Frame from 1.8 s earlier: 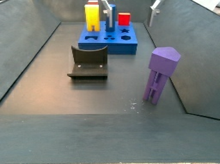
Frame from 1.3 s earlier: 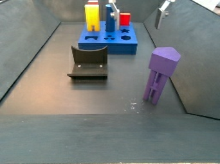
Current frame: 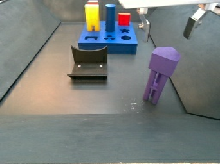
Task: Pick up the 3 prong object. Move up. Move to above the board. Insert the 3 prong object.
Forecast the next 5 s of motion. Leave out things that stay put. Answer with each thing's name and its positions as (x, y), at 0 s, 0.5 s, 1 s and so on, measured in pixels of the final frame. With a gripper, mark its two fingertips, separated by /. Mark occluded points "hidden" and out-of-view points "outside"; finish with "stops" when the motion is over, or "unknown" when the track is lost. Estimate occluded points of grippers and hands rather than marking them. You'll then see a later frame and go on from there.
purple three-prong object: (161, 71) (161, 71) (161, 71) (161, 71) (161, 70) (161, 70) (163, 68) (169, 57) (185, 37) (180, 17) (162, 8)
gripper: (147, 40)/(183, 37) (149, 44)/(186, 41) (151, 53)/(183, 48) (147, 57)/(180, 51) (153, 62)/(167, 60) (154, 62)/(168, 59) (155, 62)/(169, 59) (159, 46)/(175, 44) (182, 26)/(199, 24) outside outside

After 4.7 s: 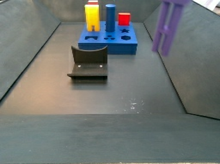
purple three-prong object: (171, 10) (156, 7) (142, 3) (130, 0) hidden hidden (121, 0) (122, 0) (122, 0) (122, 0) (120, 0)

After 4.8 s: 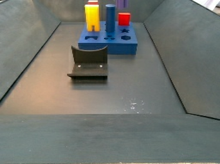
purple three-prong object: (122, 0) (117, 0) (112, 0) (108, 2) (104, 7) (104, 13) (105, 17) (107, 16) (109, 16) stops
gripper: outside outside outside outside outside outside/(104, 1) (108, 1)/(108, 5) (109, 1)/(109, 4) (111, 1)/(111, 4) stops

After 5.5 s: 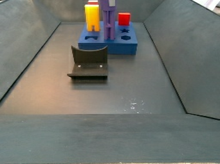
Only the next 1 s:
gripper: (110, 1)/(111, 4) (109, 0)/(111, 4) (109, 6)/(112, 10)

